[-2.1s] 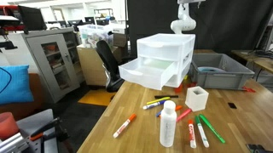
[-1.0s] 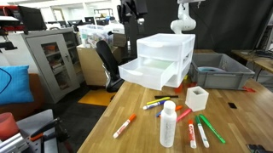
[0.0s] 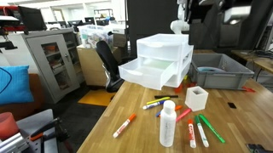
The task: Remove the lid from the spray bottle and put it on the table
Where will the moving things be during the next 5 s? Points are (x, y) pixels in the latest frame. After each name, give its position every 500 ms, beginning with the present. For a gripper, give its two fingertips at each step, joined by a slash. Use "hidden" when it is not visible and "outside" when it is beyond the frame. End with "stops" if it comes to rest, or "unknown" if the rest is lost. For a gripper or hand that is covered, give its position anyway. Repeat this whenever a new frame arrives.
gripper: (225, 47)/(196, 45) (210, 56)/(187, 50) (195, 74)/(178, 56) (175, 80)/(162, 62) (176, 81)/(163, 62) (174, 80)/(161, 62) (169, 83)/(158, 65) (172, 84)/(161, 66) (175, 86)/(163, 67) stops

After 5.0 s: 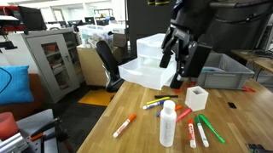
gripper: (174, 87)/(163, 68) (175, 88)/(163, 68) (179, 93)/(168, 72) (179, 93)/(168, 72) (172, 94)/(161, 74) (167, 98)/(156, 78) (167, 93)/(156, 76) (192, 115)/(180, 99) (195, 113)/(183, 97) (199, 113)/(185, 97) (203, 112)/(187, 96)

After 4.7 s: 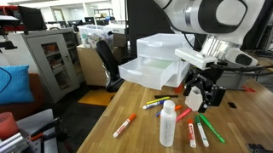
white bottle lid: (169, 106) (169, 106) (169, 106) (169, 106) (169, 106) (169, 106) (169, 106) (169, 106) (169, 106) (170, 106) (170, 99)
white spray bottle: (168, 126) (168, 126) (168, 126) (168, 126) (168, 126) (168, 126) (168, 126) (168, 126) (168, 126) (168, 125) (169, 120)
gripper: (200, 112)/(186, 97) (201, 110)/(186, 94) (180, 120)/(169, 101) (173, 119)/(164, 100) (175, 117)/(166, 98) (174, 116)/(166, 97) (171, 116)/(164, 96) (169, 116)/(162, 97) (166, 115)/(161, 102) (165, 113)/(162, 105) (166, 106)/(163, 99)

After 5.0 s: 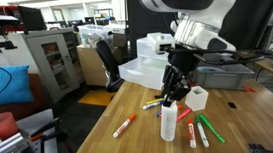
white bottle lid: (170, 99) (167, 99) (168, 100) (167, 98) (152, 96) (138, 93) (131, 95) (120, 110) (112, 133) hidden hidden
gripper: (166, 106)/(163, 99) (162, 104)/(160, 97) (164, 107)/(161, 99) (163, 105)/(160, 97) (154, 94)/(152, 87) (132, 92)/(131, 85) (127, 95)/(127, 89) (111, 111)/(113, 104) (103, 135)/(105, 127) (116, 146)/(117, 136) (122, 149)/(121, 139)

